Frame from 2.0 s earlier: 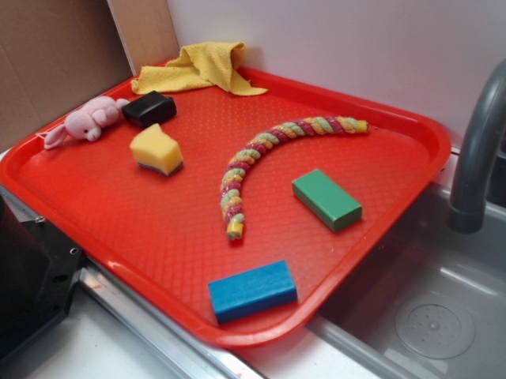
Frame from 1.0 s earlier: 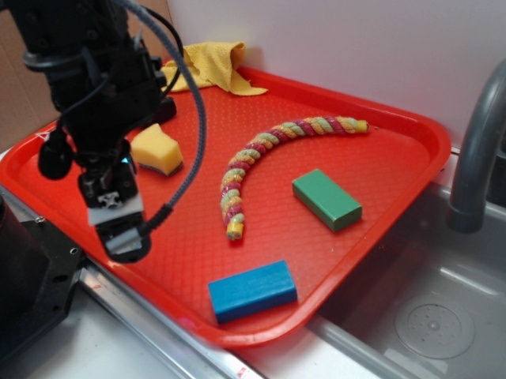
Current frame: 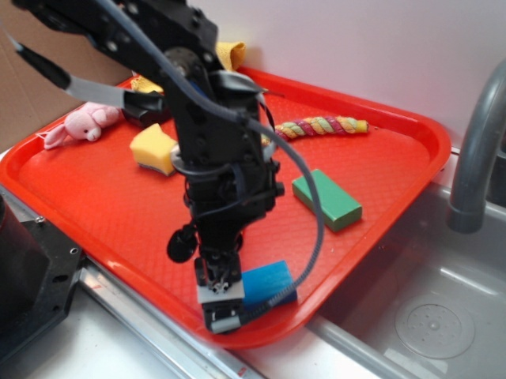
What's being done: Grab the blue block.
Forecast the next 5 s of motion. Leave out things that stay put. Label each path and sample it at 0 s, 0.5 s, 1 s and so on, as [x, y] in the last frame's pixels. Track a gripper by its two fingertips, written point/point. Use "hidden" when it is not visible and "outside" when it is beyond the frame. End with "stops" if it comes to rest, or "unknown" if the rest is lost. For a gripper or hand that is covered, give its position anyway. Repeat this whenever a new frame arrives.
blue block: [253, 291] [264, 285] [271, 281] [271, 281] [271, 281] [270, 281] [266, 283] stops
robot's right gripper: [220, 259]/[227, 323] [242, 268]/[251, 333] [187, 287]/[195, 355] [148, 233]/[153, 288] [274, 233]/[282, 296] [296, 240]/[306, 299] [302, 241]/[311, 301] [283, 221]/[311, 281] [148, 231]/[178, 293] [188, 264]/[232, 312] [213, 304]/[263, 351]

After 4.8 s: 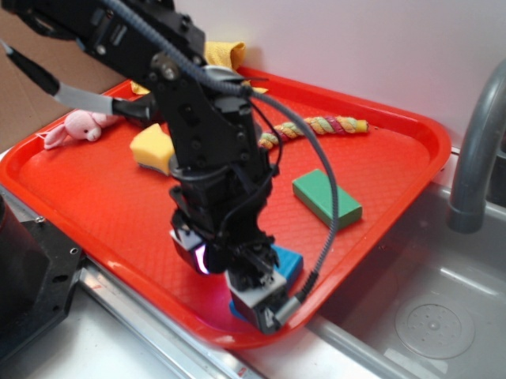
blue block: [266, 283] [258, 286] [244, 267] [257, 241] [267, 235] [233, 242] [212, 247] [210, 249] [210, 249] [215, 248] [178, 231]
multicolored twisted rope: [274, 156] [274, 156] [274, 156] [279, 156] [294, 155] [297, 154] stops
green block: [327, 200] [327, 200] [327, 200] [327, 200] [340, 198] [348, 196] stops
robot's right gripper: [206, 287]/[254, 334] [214, 312]/[265, 359] [191, 289]/[238, 328] [221, 248]/[266, 283] [286, 248]/[325, 289] [258, 270]/[274, 295] [225, 232]/[236, 286] [182, 187]/[157, 247] [206, 199]/[155, 247] [243, 242]/[197, 287] [203, 264]/[178, 292]

